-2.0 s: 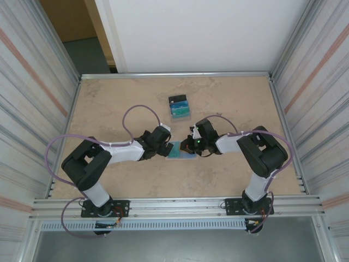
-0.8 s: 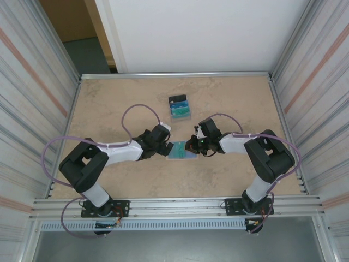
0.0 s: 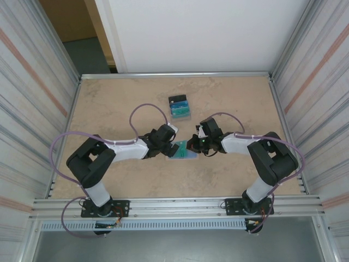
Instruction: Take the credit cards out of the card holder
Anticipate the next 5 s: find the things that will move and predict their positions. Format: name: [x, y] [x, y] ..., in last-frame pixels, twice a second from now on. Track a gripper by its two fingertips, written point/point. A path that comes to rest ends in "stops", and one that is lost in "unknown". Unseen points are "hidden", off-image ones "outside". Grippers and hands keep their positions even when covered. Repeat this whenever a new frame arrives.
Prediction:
teal VIP credit card: [181, 149] [182, 148] [179, 148] [187, 146] [189, 141] [189, 141] [188, 145] [185, 143] [181, 132] [181, 127] [183, 128]
robot's left gripper: [159, 135]/[174, 146] [159, 135]/[174, 146] [159, 136]/[174, 146] [159, 135]/[174, 145] [155, 124]/[172, 133] [171, 124]/[179, 139] [183, 137]/[184, 147] [185, 144]/[185, 144] [174, 130]/[174, 130] [177, 128]/[177, 128] [178, 129]/[178, 129]
robot's right gripper: [187, 146]/[187, 146] [187, 145]/[187, 145] [182, 145]/[183, 146] [188, 145]/[188, 145] [191, 140]/[191, 140] [191, 138]/[191, 138] [190, 144]/[190, 144] [190, 144]/[196, 136] [194, 139]/[202, 133] [188, 135]/[193, 129] [189, 129]/[190, 128]

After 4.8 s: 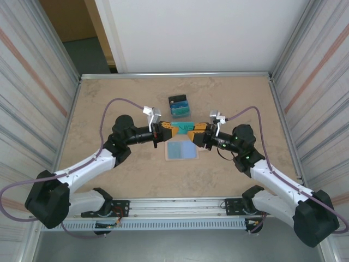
teal VIP credit card: [183, 128] [183, 129] [185, 133] [187, 137] [186, 131] [183, 113] [182, 109] [181, 111] [181, 112] [181, 113] [181, 115]
robot's left gripper: [178, 129]/[178, 129] [178, 128]/[179, 129] [177, 118]/[180, 129] [183, 127]/[184, 137] [184, 132]/[184, 133] [183, 112]/[183, 112] [184, 106]/[184, 106] [182, 108]/[182, 108] [182, 106]/[183, 108] [181, 105]/[182, 108] [160, 97]/[172, 111]
robot's right gripper: [189, 131]/[191, 127] [189, 129]/[189, 129] [191, 134]/[191, 134] [192, 137]/[192, 137] [191, 137]/[196, 131] [199, 129]/[216, 123] [205, 126]/[224, 124] [206, 126]/[224, 124] [206, 126]/[224, 124] [204, 127]/[223, 125] [187, 133]/[200, 130]

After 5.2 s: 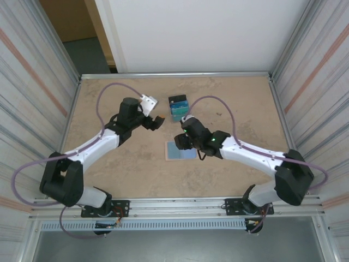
robot's left gripper: [146, 104]/[162, 115] [113, 116]/[132, 115] [112, 117]/[130, 115] [112, 118]/[130, 115] [112, 118]/[130, 115] [114, 115]/[133, 114] [127, 115]/[147, 119] [130, 116]/[149, 121] [142, 122]/[161, 130] [151, 135]/[167, 146] [152, 139]/[167, 150]
robot's right gripper: [179, 138]/[189, 134] [170, 147]/[176, 145] [169, 152]/[177, 149] [167, 153]/[176, 150] [168, 152]/[175, 150] [173, 150]/[175, 150] [175, 151]/[178, 151] [182, 148]/[187, 147] [195, 148]/[199, 147] [194, 143]/[198, 143] [184, 146]/[188, 146]

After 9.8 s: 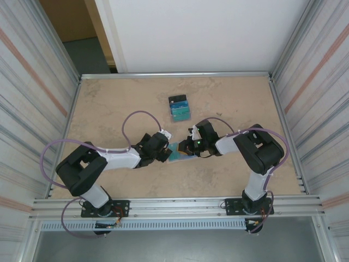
teal VIP credit card: [174, 152] [176, 151] [178, 151] [184, 150] [190, 146] [192, 145] [189, 144] [186, 145] [185, 146] [181, 138] [177, 124]
robot's left gripper: [152, 138]/[167, 149] [152, 138]/[167, 149] [151, 138]/[167, 149] [152, 138]/[167, 149] [151, 137]/[167, 148] [153, 124]/[169, 133] [172, 124]/[179, 134] [181, 136]/[182, 145] [184, 146]/[184, 146] [181, 141]/[181, 141] [174, 125]/[174, 125]
robot's right gripper: [177, 149]/[178, 150] [178, 149]/[178, 149] [183, 149]/[183, 149] [188, 147]/[188, 147] [194, 144]/[194, 144] [196, 142]/[197, 142] [191, 140]/[191, 140] [189, 143]/[189, 143] [189, 144]/[189, 144] [192, 138]/[201, 131] [191, 131]/[200, 128]

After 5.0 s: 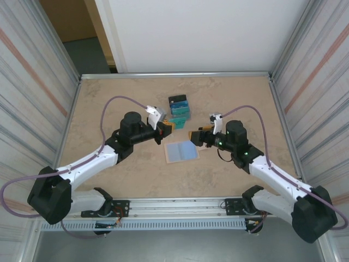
teal VIP credit card: [177, 123] [179, 122] [180, 123] [181, 126] [181, 129] [182, 127] [181, 116] [181, 109] [181, 110] stops
robot's left gripper: [175, 125]/[175, 125] [177, 123]/[177, 123] [178, 123]/[178, 123] [172, 114]/[177, 123] [175, 116]/[177, 128] [180, 127]/[180, 128] [181, 110]/[181, 110] [182, 106]/[182, 106] [182, 108]/[182, 108] [180, 107]/[181, 108] [179, 106]/[181, 110]
robot's right gripper: [190, 131]/[199, 128] [184, 129]/[189, 125] [183, 126]/[183, 126] [184, 129]/[184, 129] [184, 134]/[185, 134] [185, 132]/[185, 132] [192, 128]/[205, 124] [207, 126]/[227, 128] stops

